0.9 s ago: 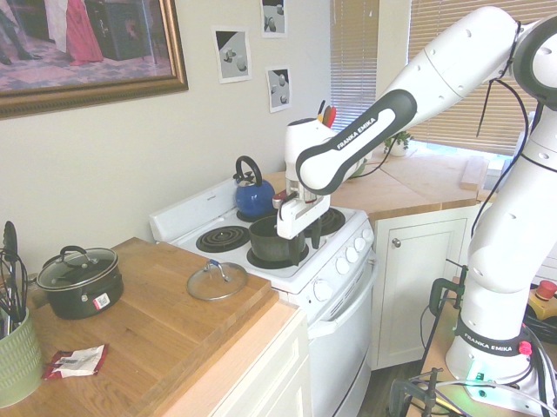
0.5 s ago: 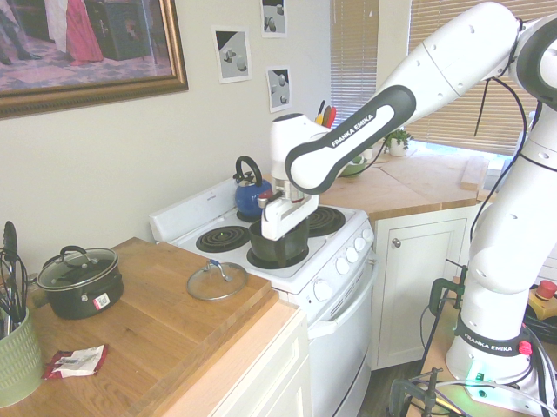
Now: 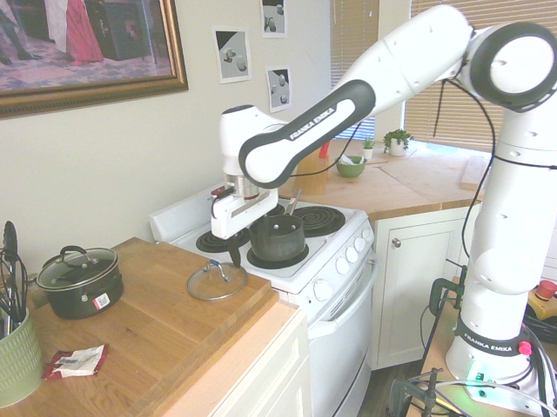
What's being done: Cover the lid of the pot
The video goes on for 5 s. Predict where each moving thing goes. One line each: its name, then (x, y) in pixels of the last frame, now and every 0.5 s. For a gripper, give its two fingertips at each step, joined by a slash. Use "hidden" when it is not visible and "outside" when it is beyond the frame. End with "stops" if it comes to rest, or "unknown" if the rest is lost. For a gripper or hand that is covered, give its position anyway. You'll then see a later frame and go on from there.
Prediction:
small glass pot lid: (217, 281) (217, 281) (217, 281) (217, 281) (217, 281) (217, 281) (216, 269) (214, 251) (227, 221) (258, 209) (278, 213)
robot gripper: (238, 267)/(264, 248) (203, 275)/(231, 256) (198, 275)/(226, 257) (200, 280)/(228, 261) (204, 281)/(227, 265) (209, 278)/(222, 268) (210, 265)/(219, 258) (210, 246)/(217, 242) (223, 213)/(230, 211) (254, 203)/(259, 200) (274, 207)/(280, 204)

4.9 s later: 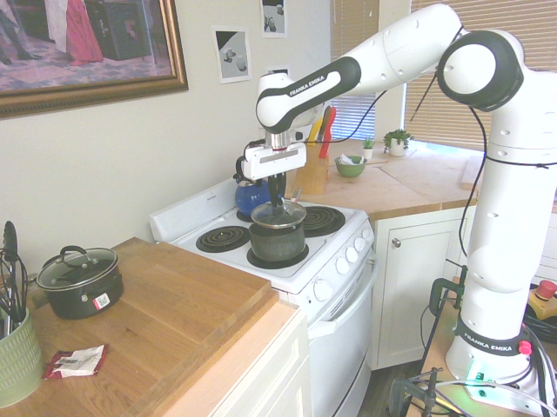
small glass pot lid: (278, 213) (274, 213) (269, 214) (271, 221) (276, 220) (273, 219) (269, 216) (273, 220) (276, 224) stops
robot gripper: (275, 207)/(280, 204) (270, 207)/(275, 204) (265, 207)/(271, 204) (267, 215)/(273, 213) (272, 214)/(278, 211) (269, 213)/(274, 210) (266, 210)/(271, 207) (270, 214)/(275, 212) (272, 219)/(278, 216) stops

